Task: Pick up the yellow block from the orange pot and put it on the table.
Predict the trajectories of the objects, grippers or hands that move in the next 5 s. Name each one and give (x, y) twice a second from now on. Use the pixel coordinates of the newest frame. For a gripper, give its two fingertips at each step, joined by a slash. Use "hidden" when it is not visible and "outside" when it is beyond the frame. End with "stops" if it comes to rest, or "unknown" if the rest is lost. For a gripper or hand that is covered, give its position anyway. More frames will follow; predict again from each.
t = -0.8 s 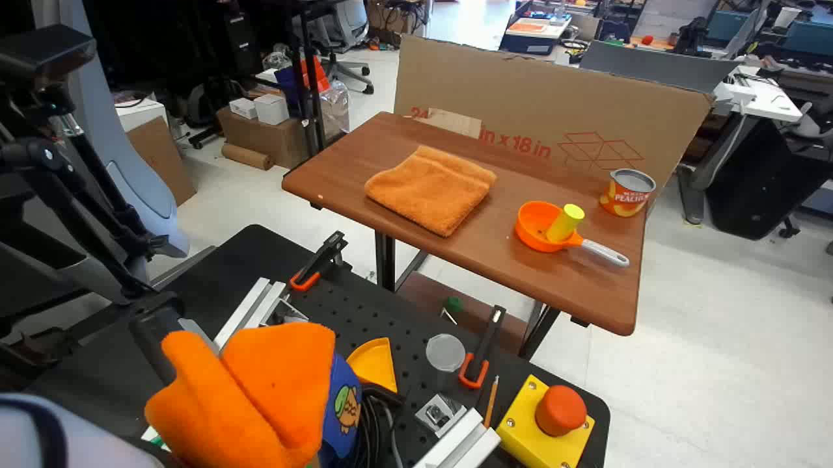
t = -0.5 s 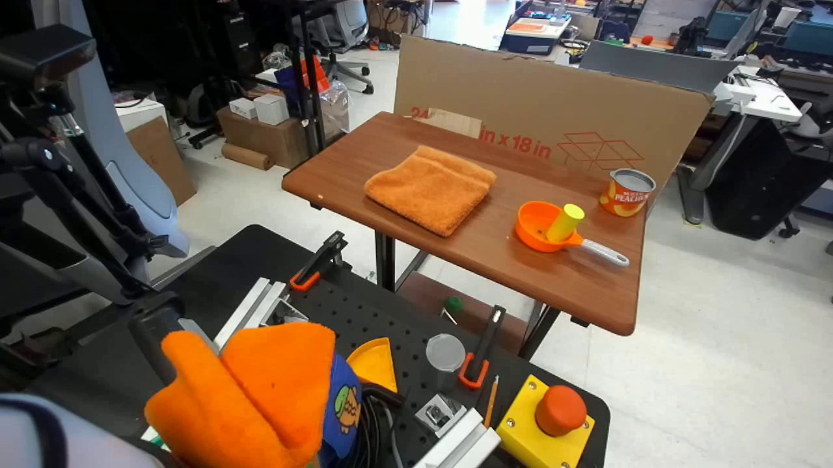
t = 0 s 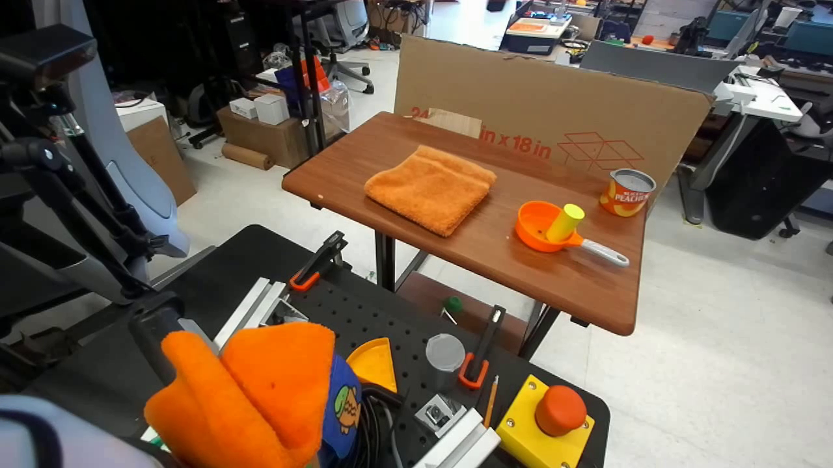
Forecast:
yellow cylindrical block: (564, 224) (564, 224) (564, 224) (564, 224) (564, 224) (561, 221) (547, 181) (542, 128) (542, 106) (542, 128) (540, 141)
gripper: (496, 11)/outside (605, 111)/(550, 77) (592, 179)/(541, 149) (596, 211)/(545, 181) (592, 224)/(547, 197) (577, 222)/(556, 208) (568, 192)/(547, 177) (555, 109)/(536, 98) (560, 101)/(545, 90) (553, 139)/(541, 129) (550, 155)/(537, 146)

